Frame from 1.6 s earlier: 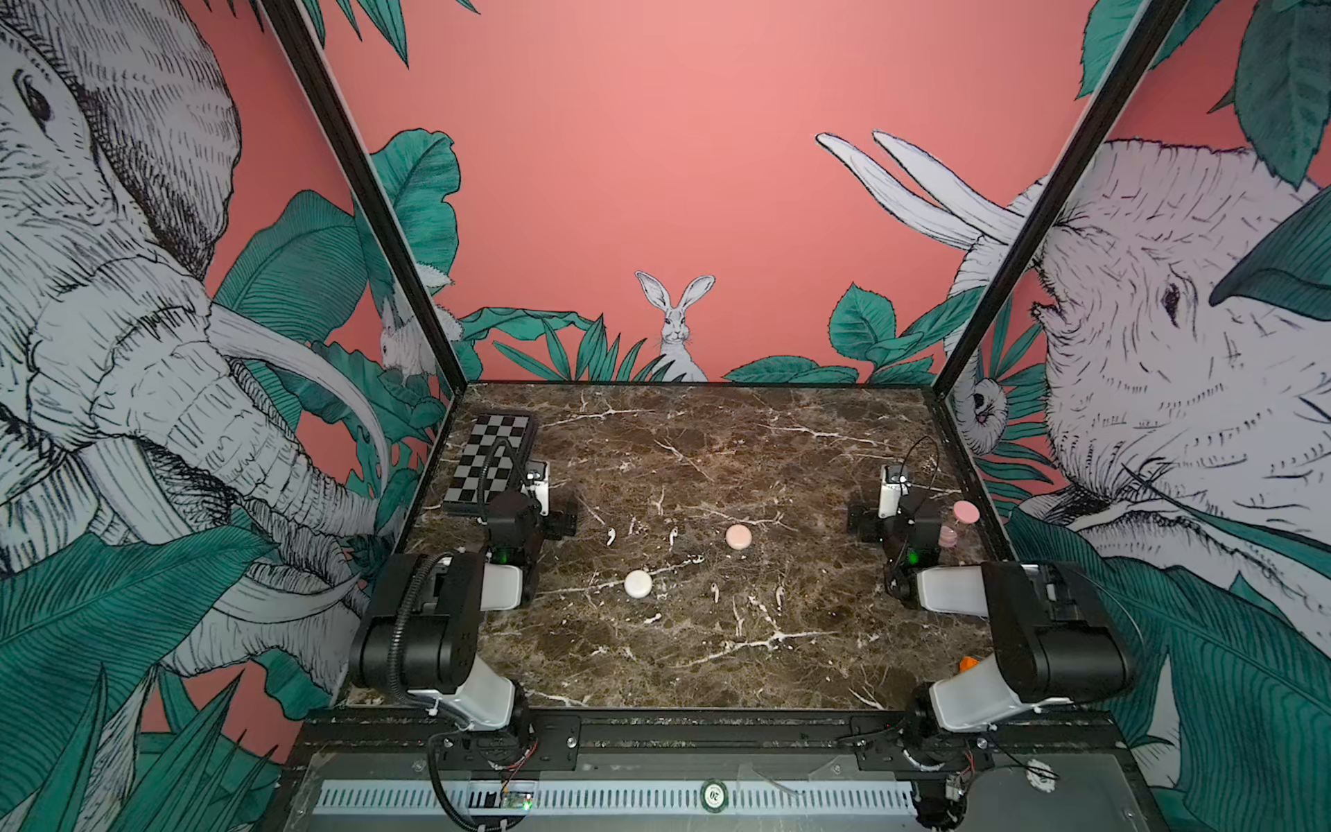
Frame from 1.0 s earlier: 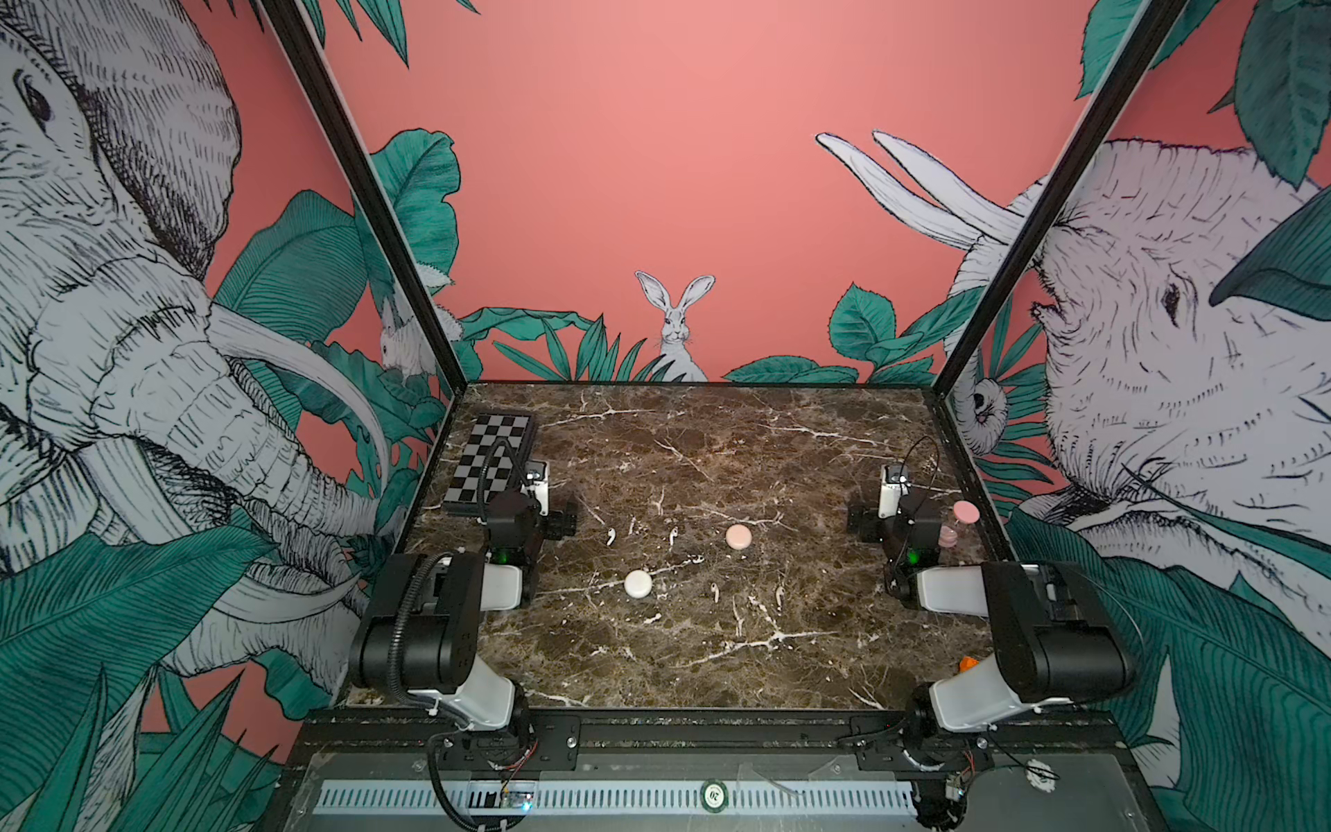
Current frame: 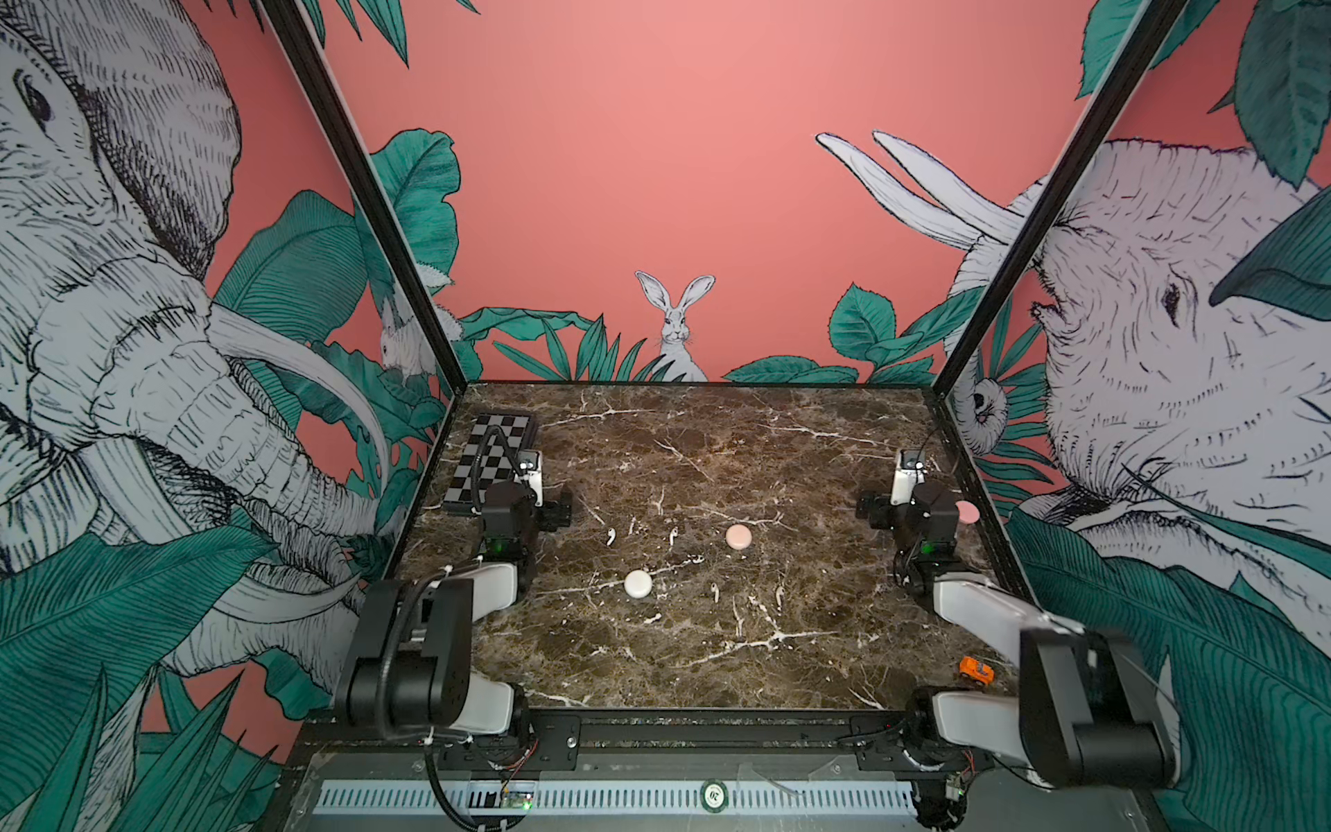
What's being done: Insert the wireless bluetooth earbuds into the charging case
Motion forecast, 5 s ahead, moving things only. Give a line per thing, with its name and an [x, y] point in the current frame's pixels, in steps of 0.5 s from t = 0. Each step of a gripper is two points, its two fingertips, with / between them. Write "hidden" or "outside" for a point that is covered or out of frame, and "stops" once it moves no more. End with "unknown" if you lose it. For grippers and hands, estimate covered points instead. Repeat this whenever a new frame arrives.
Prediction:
robot's left gripper: [513, 483]/[562, 486] [458, 459]/[510, 433] [492, 525]/[536, 491] [518, 568]/[556, 525] [528, 596]/[564, 549] [563, 608]/[603, 564] [608, 604]/[647, 563] [620, 602]/[653, 562] [624, 607]/[653, 570] stops
robot's right gripper: [861, 480]/[912, 482] [889, 435]/[923, 466] [851, 443]/[877, 477] [831, 467]/[874, 490] [832, 498]/[885, 507] [818, 531]/[872, 532] [797, 531]/[849, 528] stops

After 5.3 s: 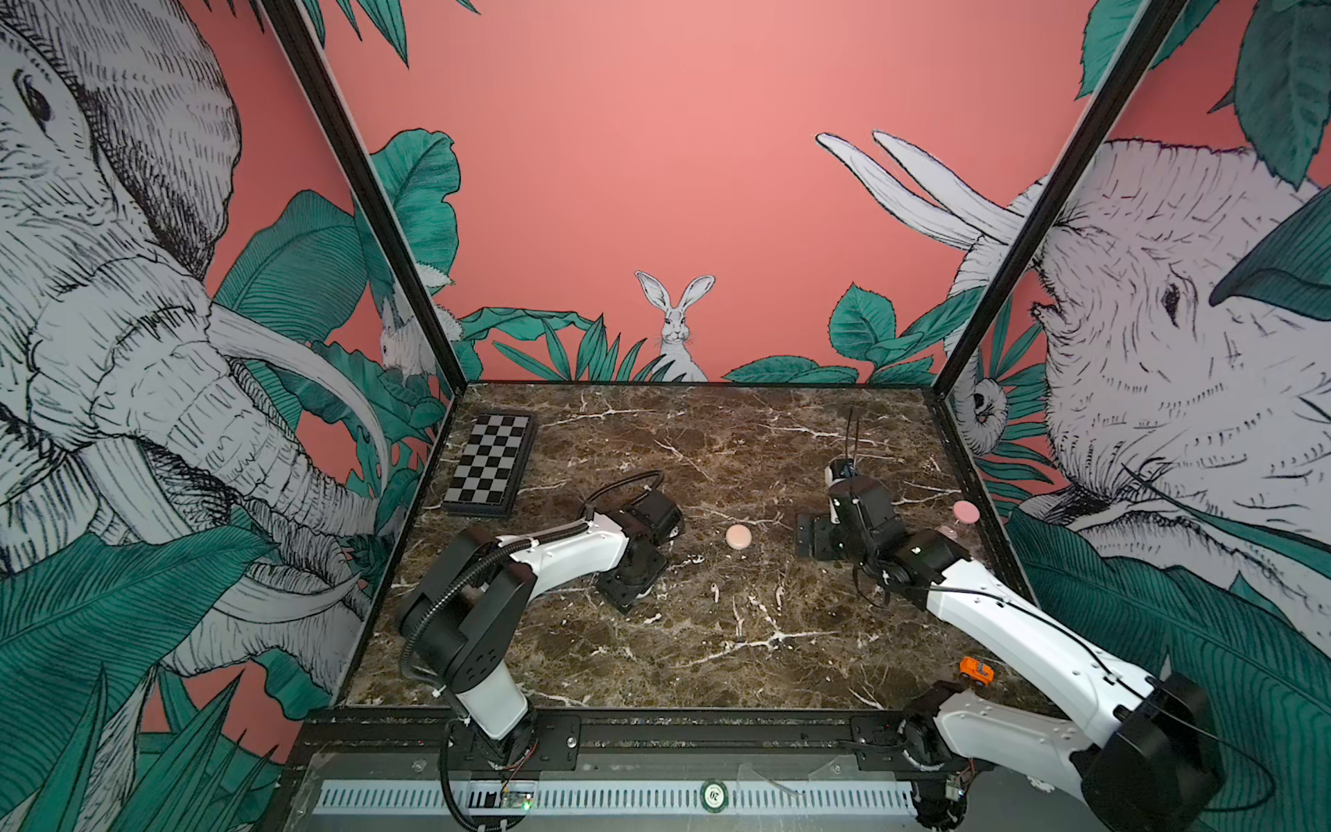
robot's left gripper: [626, 603]/[650, 574] [629, 599]/[650, 575] [631, 597]/[649, 578] [625, 592]/[646, 578] [634, 534]/[660, 533] [636, 513]/[658, 529] [653, 520]/[670, 544] [670, 529]/[684, 555] [678, 537]/[690, 564] stops
robot's right gripper: [794, 524]/[846, 522] [794, 524]/[845, 522] [794, 524]/[845, 523] [793, 525]/[843, 523] [787, 524]/[837, 522] [765, 521]/[809, 516] [739, 528]/[768, 524] [711, 535]/[728, 532] [693, 550]/[707, 546] [687, 559]/[700, 556] [684, 563]/[694, 560]

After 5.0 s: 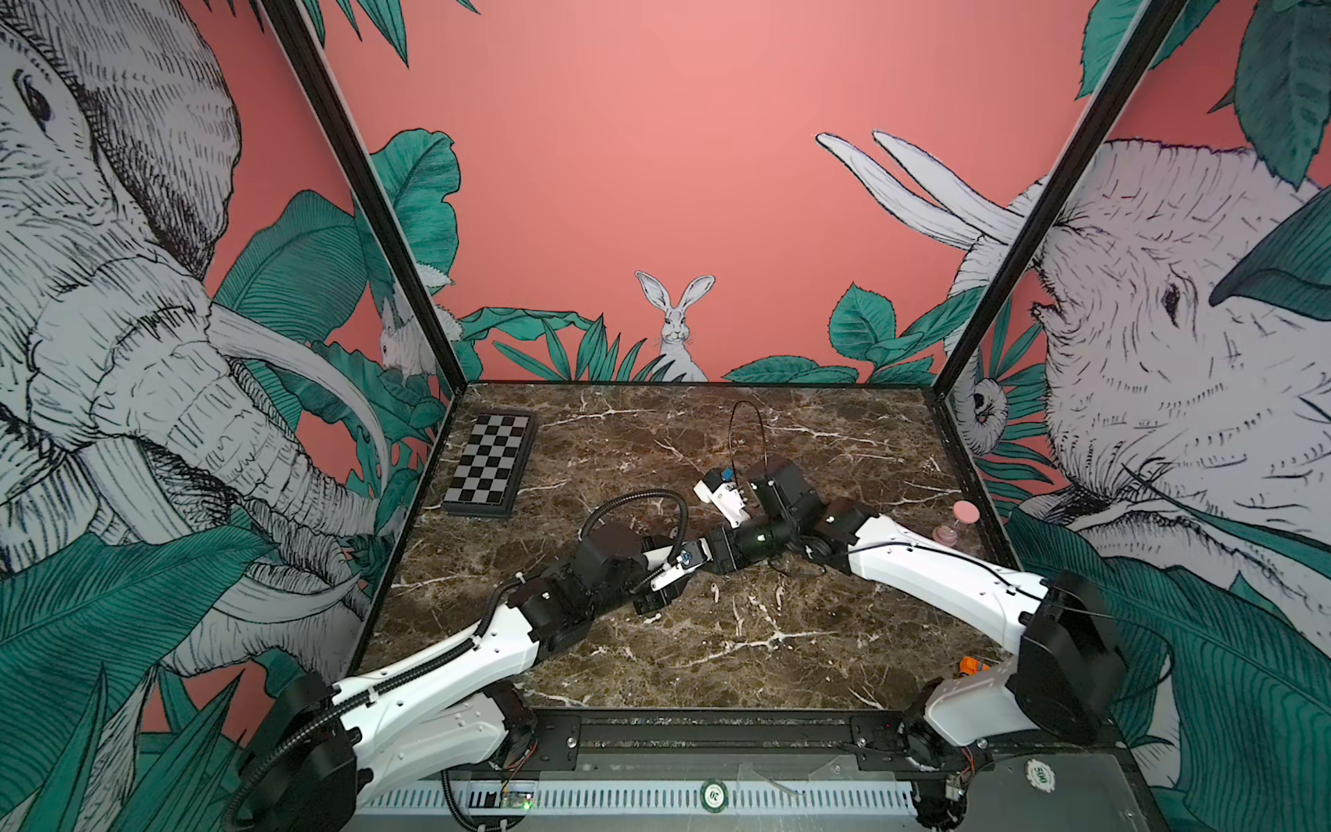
robot's left gripper: [681, 544]/[692, 572] [681, 545]/[692, 573] [681, 546]/[691, 573] [679, 542]/[690, 569] [677, 535]/[689, 561] [675, 534]/[689, 560] [660, 511]/[694, 562] [619, 496]/[662, 542] [667, 512]/[689, 548] [687, 530]/[694, 552] [692, 538]/[695, 553]
robot's right gripper: [684, 563]/[694, 560] [681, 564]/[690, 562] [680, 565]/[687, 563] [680, 562]/[686, 561] [678, 561]/[686, 559] [678, 559]/[684, 557] [680, 555]/[685, 553] [718, 539]/[722, 535] [725, 559]/[727, 553] [724, 562]/[725, 557] [710, 562]/[711, 557]

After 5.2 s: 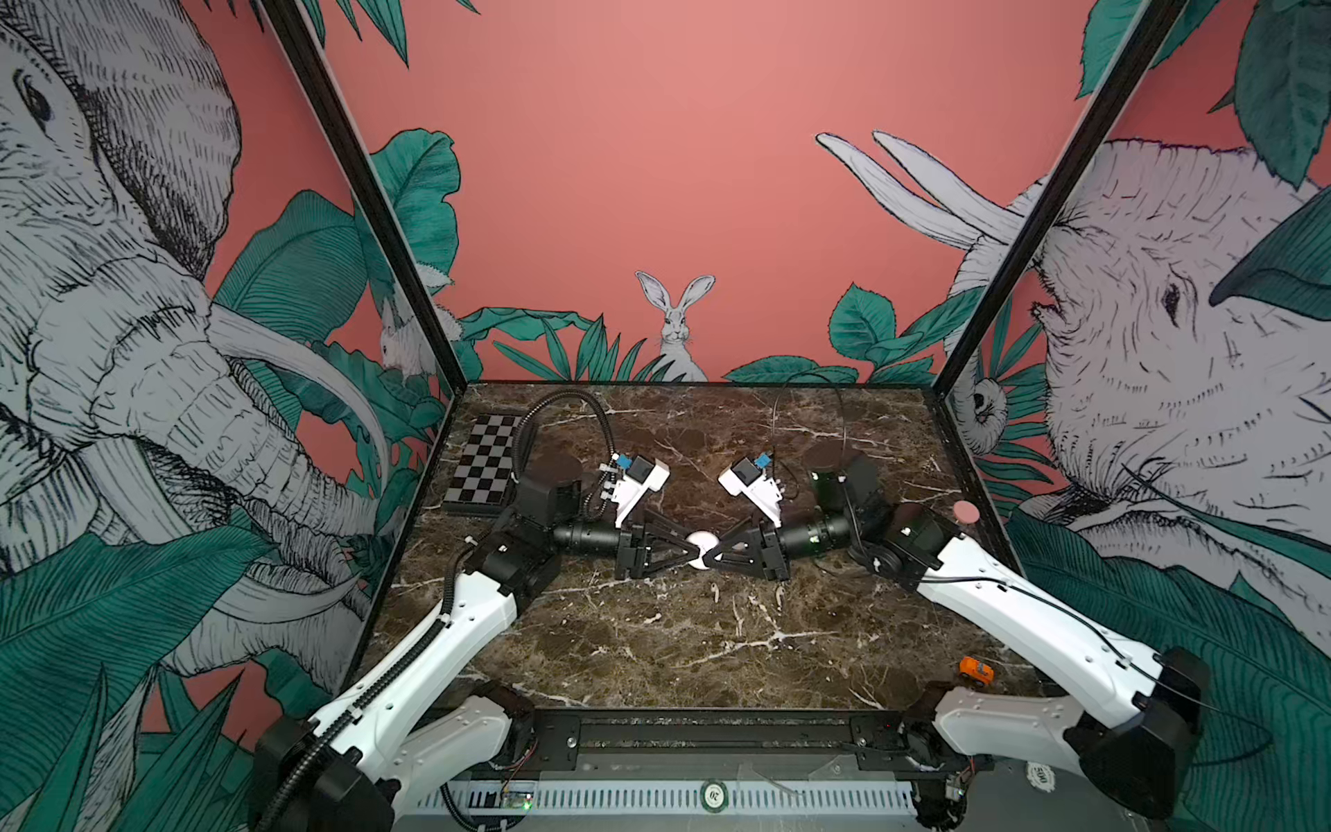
white round charging case: [703, 549] [700, 548] [698, 545] [694, 540] [684, 533] [680, 534] [677, 536] [681, 543] [685, 551] stops
robot's left gripper: [693, 539]/[695, 552] [695, 545]/[697, 555] [696, 548]/[696, 555] [687, 541]/[690, 547] [677, 533]/[681, 542] [662, 528]/[668, 537] [667, 534]/[672, 543] [675, 542]/[679, 552] [681, 553]/[685, 563] stops
robot's right gripper: [705, 564]/[707, 559] [702, 560]/[704, 555] [702, 563]/[703, 558] [706, 567]/[717, 536] [732, 559]/[753, 518] [736, 532]/[766, 493] [711, 535]/[744, 486] [695, 560]/[726, 504] [691, 560]/[725, 506] [693, 557]/[728, 503] [698, 551]/[735, 498]

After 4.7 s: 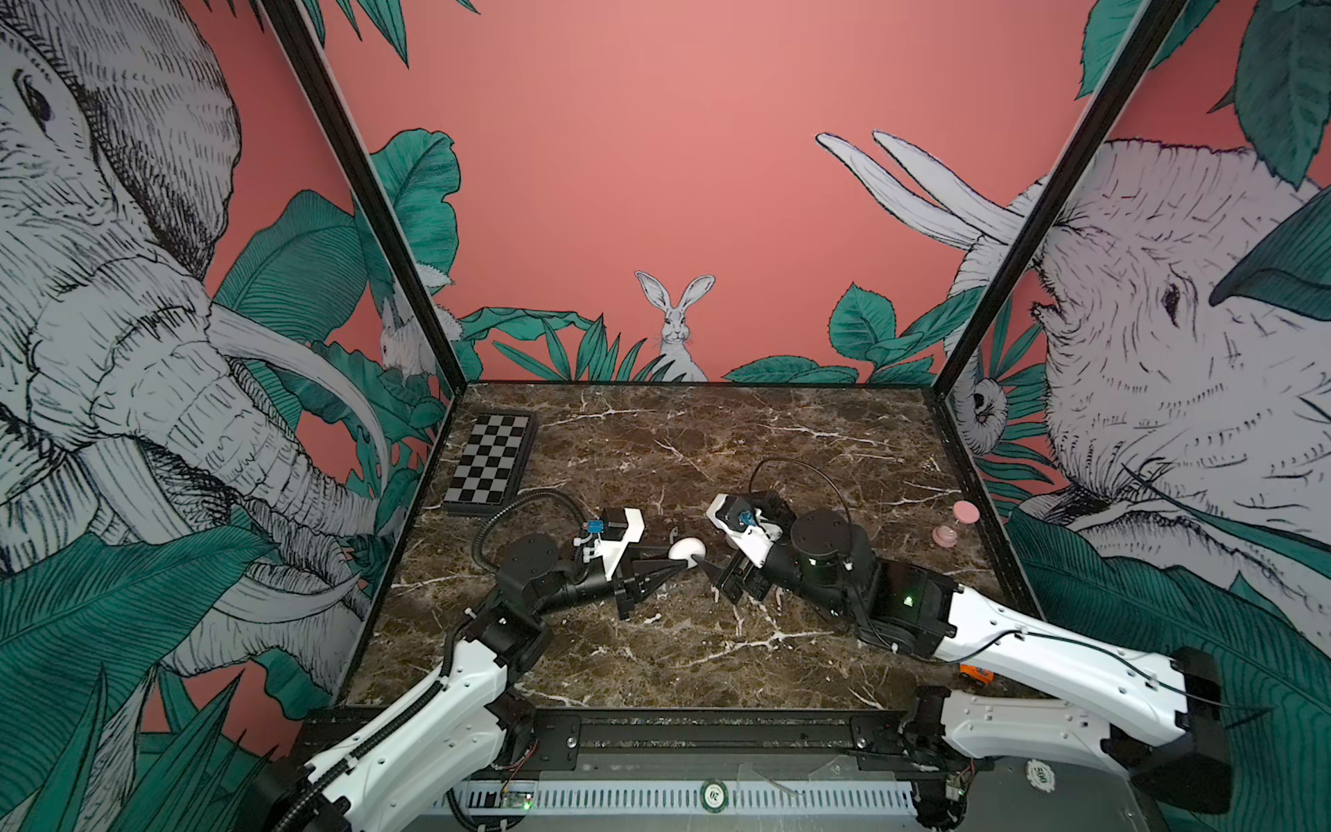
white round charging case: [686, 553] [688, 555] [688, 555] [690, 557] [691, 553] [692, 556] [687, 552] [673, 531] [666, 506] [665, 529] [663, 564]
robot's left gripper: [682, 553]/[685, 564] [683, 556]/[686, 566] [683, 554]/[686, 565] [684, 556]/[687, 567] [685, 555]/[687, 565] [685, 556]/[687, 567] [683, 557]/[685, 569] [662, 536]/[667, 548] [661, 502]/[668, 512] [657, 529]/[663, 540] [657, 563]/[662, 577]
robot's right gripper: [694, 556]/[730, 502] [699, 550]/[737, 497] [699, 559]/[733, 501] [692, 568]/[723, 509] [697, 556]/[732, 501] [699, 550]/[737, 495] [707, 545]/[746, 490] [742, 505]/[789, 459] [738, 484]/[782, 459] [732, 476]/[775, 457] [719, 476]/[762, 476]

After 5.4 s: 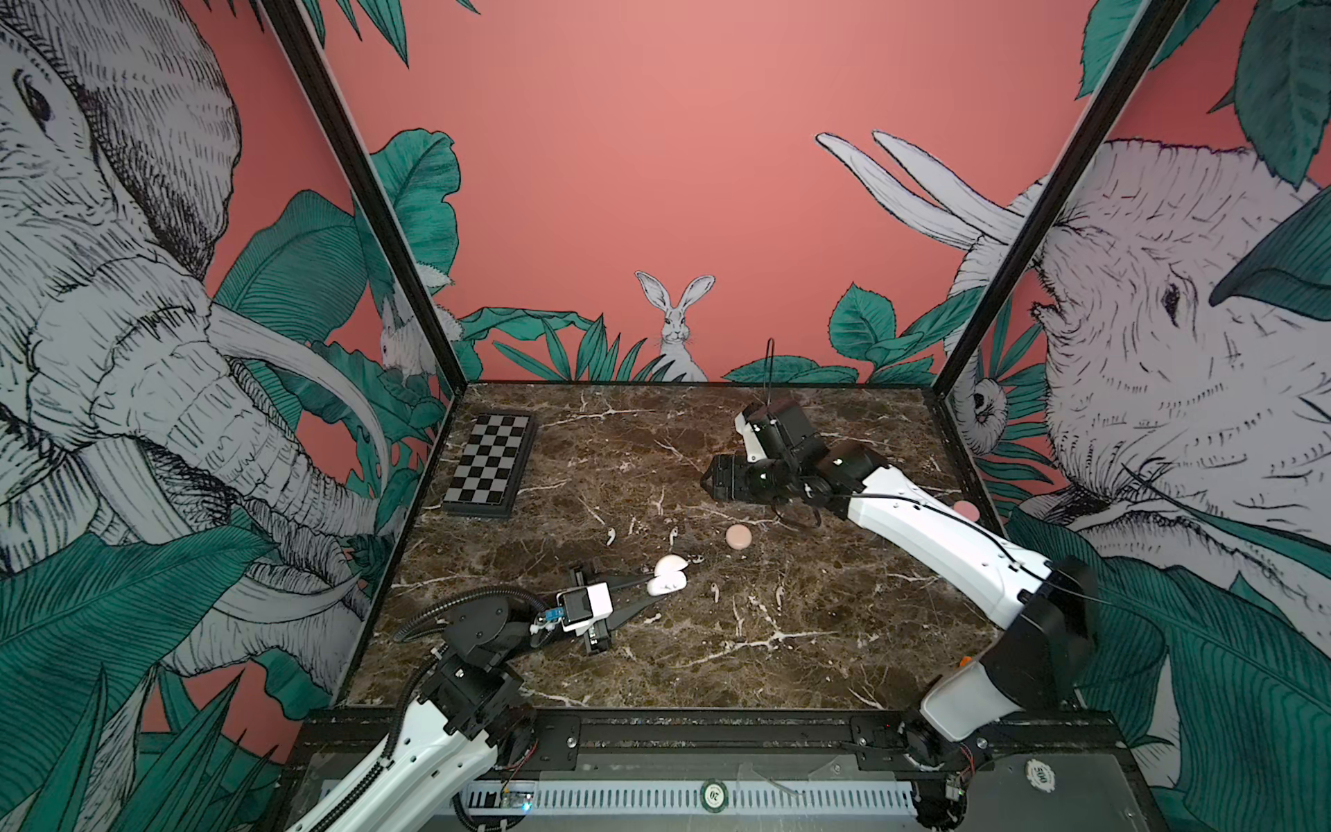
robot's right gripper: [701, 483]/[738, 488] [672, 509]/[708, 508] [668, 522]/[697, 521] [665, 529]/[686, 528] [664, 530]/[681, 530] stops

